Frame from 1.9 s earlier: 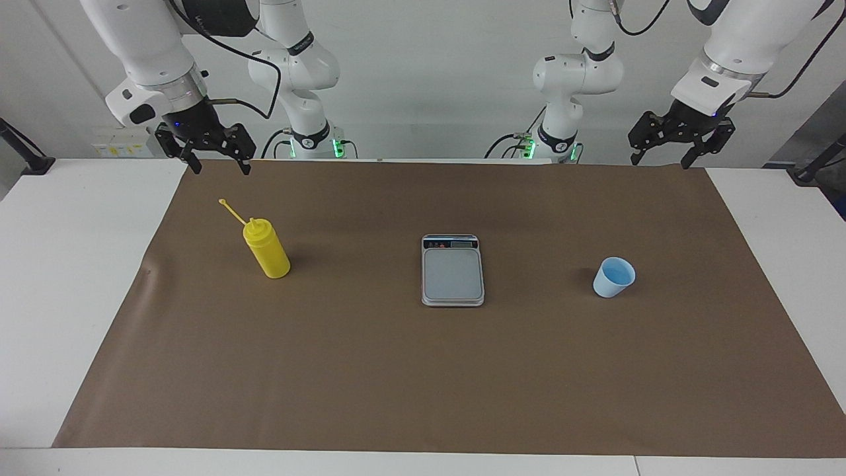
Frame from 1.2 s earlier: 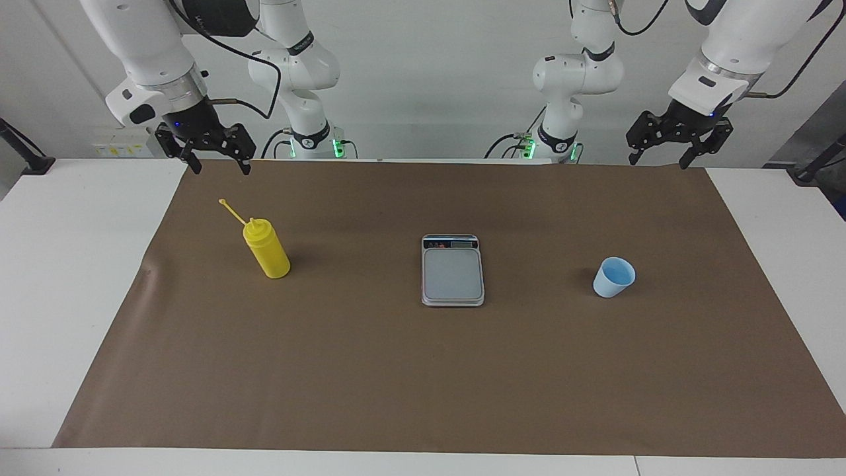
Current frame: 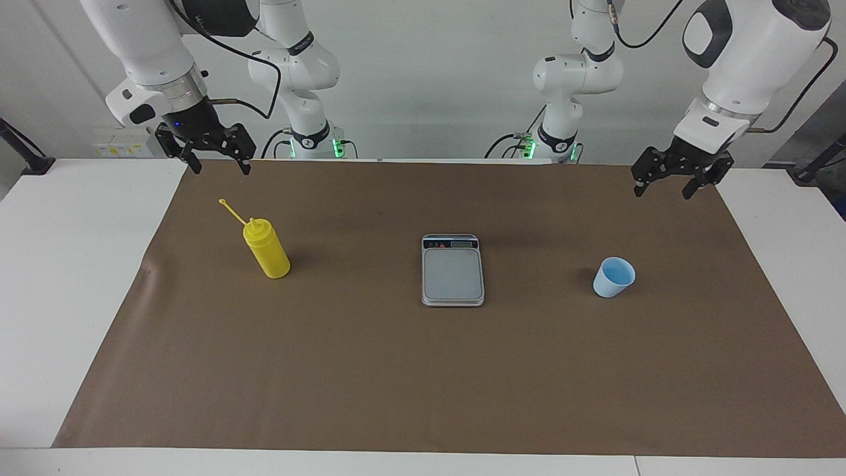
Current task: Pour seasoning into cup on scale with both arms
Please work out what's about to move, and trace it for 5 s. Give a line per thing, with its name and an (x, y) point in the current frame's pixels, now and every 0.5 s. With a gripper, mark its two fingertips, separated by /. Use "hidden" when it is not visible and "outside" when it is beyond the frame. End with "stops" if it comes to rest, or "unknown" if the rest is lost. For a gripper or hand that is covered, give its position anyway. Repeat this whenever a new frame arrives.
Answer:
light blue cup: (613, 278) (613, 278) (613, 278) (613, 278) (613, 278) (623, 273) (592, 262) (499, 259) (462, 261) (453, 261) (452, 261)
robot's left gripper: (641, 192)/(686, 194) (637, 242)/(677, 240) (623, 268)/(655, 258) (611, 273)/(640, 263) (616, 274)/(630, 269) (634, 271)/(635, 271) (612, 259)/(613, 259) (509, 257)/(510, 256) (468, 261)/(469, 260) stops

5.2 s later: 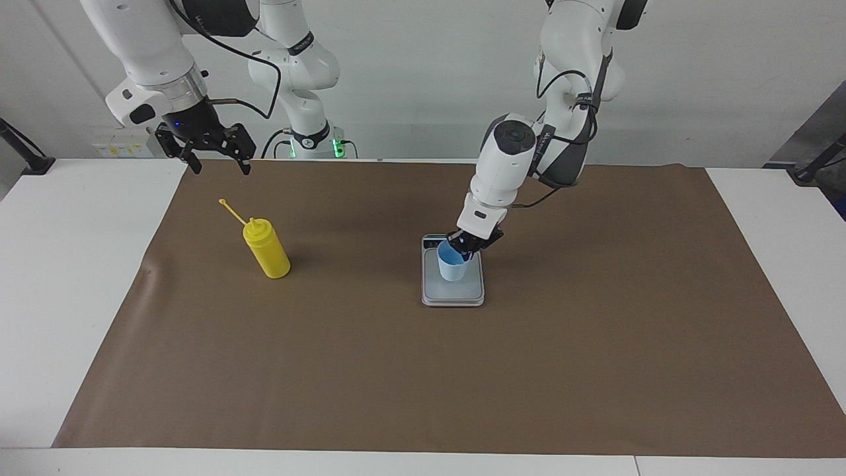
robot's left gripper: (465, 259)/(467, 258) (464, 259)/(468, 258) (463, 255)/(489, 250) (544, 236)/(580, 229) (608, 214)/(651, 217) (622, 203)/(667, 209) (627, 199)/(673, 205) (652, 189)/(699, 191) (646, 189)/(692, 192) stops
robot's right gripper: (200, 170)/(246, 171) (200, 170)/(246, 171) (197, 170)/(243, 172) (198, 169)/(244, 171) (196, 184)/(242, 175) (190, 197)/(229, 175) (186, 206)/(218, 181) (207, 232)/(233, 205) (249, 268)/(272, 240) (260, 274)/(282, 246) (270, 274)/(287, 252)

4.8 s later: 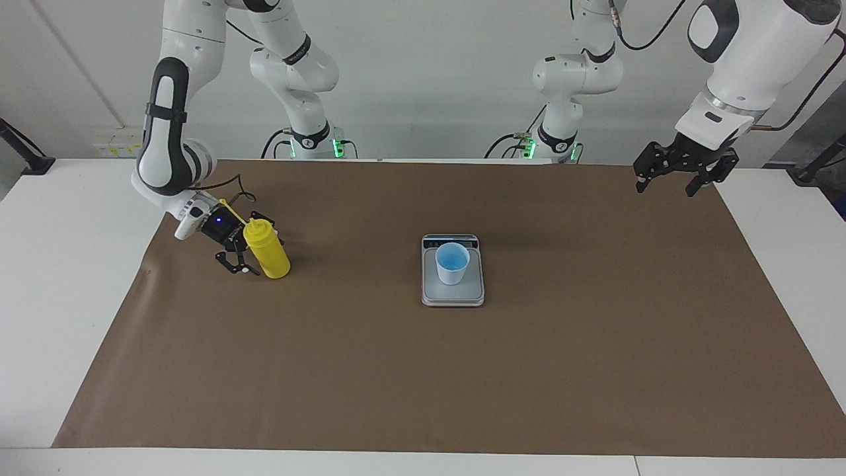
yellow squeeze bottle: (266, 247) (270, 253) (284, 257) (327, 263) (344, 268) (400, 278) (399, 271) (406, 267) (406, 265) (412, 259) (411, 255)
robot's right gripper: (265, 275)/(287, 247) (274, 274)/(289, 255) (289, 279)/(304, 261) (323, 286)/(337, 268) (356, 295)/(368, 276) (391, 296)/(396, 279) (392, 291)/(392, 274) (402, 285)/(396, 270) (403, 283)/(394, 269) (415, 274)/(402, 262) (414, 273)/(397, 262)

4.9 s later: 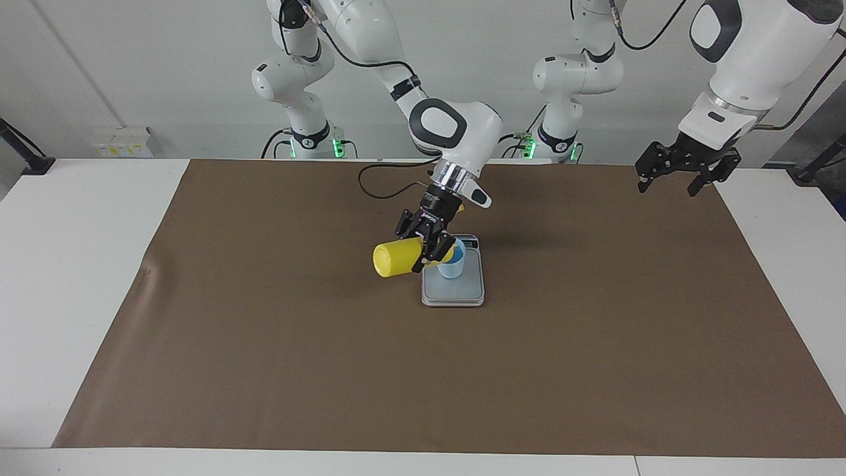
yellow squeeze bottle: (411, 255) (410, 254) (410, 253) (393, 243) (376, 234) (355, 226) (318, 226) (281, 234) (270, 245) stops
robot's right gripper: (414, 273)/(398, 262) (414, 271)/(396, 260) (415, 270)/(398, 260) (396, 264)/(387, 253) (362, 249)/(363, 236) (335, 241)/(345, 228) (316, 246)/(329, 230) (275, 257)/(287, 241) (271, 266)/(285, 251) (279, 264)/(294, 249) (272, 264)/(297, 240)

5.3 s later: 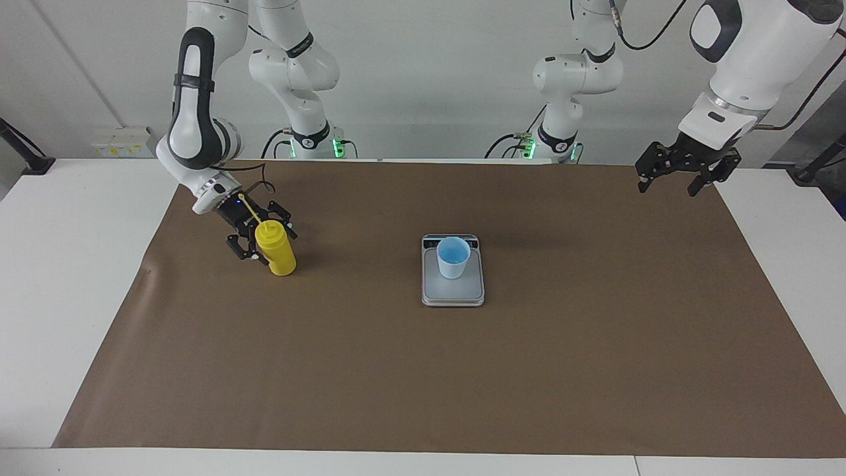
robot's right gripper: (270, 264)/(296, 240) (262, 262)/(287, 238) (248, 256)/(269, 232) (216, 254)/(239, 232) (180, 251)/(208, 229) (193, 242)/(225, 216) (211, 219)/(250, 193) (195, 193)/(246, 183) (185, 189)/(236, 185) (173, 200)/(225, 199) (179, 187)/(229, 186)

